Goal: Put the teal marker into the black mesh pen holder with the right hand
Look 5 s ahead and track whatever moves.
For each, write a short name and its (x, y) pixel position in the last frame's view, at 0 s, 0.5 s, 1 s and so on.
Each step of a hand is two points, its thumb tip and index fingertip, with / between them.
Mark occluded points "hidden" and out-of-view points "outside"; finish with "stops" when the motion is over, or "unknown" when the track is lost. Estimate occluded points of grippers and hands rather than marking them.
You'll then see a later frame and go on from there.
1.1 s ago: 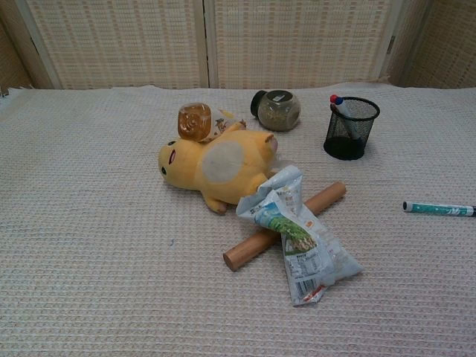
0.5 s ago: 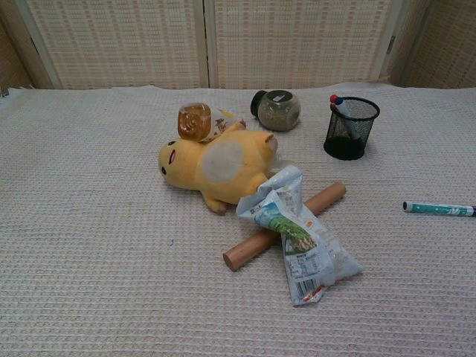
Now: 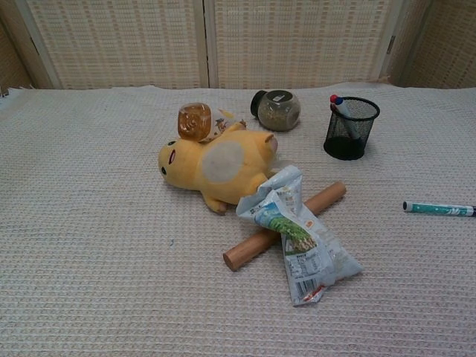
teal marker: (444, 210) (444, 210) (444, 210) (444, 210) (444, 210) (444, 210) (444, 208) (436, 186) (384, 108) (372, 47) (367, 65)
right robot hand: outside outside outside (452, 203)/(434, 180) (443, 208)/(428, 187) (426, 216)/(414, 197) (417, 213)/(411, 198) (415, 189)/(411, 173) (382, 95)/(382, 78) (373, 21)/(377, 6) (365, 44)/(373, 30)

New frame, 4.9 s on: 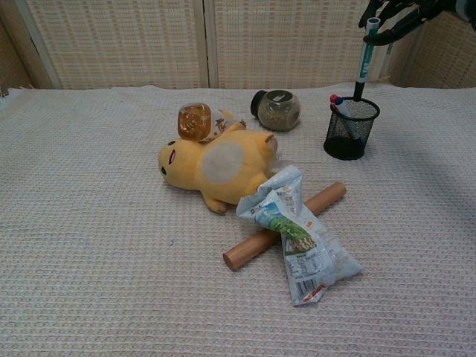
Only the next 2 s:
teal marker: (366, 60) (369, 83) (366, 113) stops
right robot hand: (365, 39)/(373, 25) (367, 64)/(373, 50) (377, 53)/(370, 43) (379, 34)/(370, 22) outside

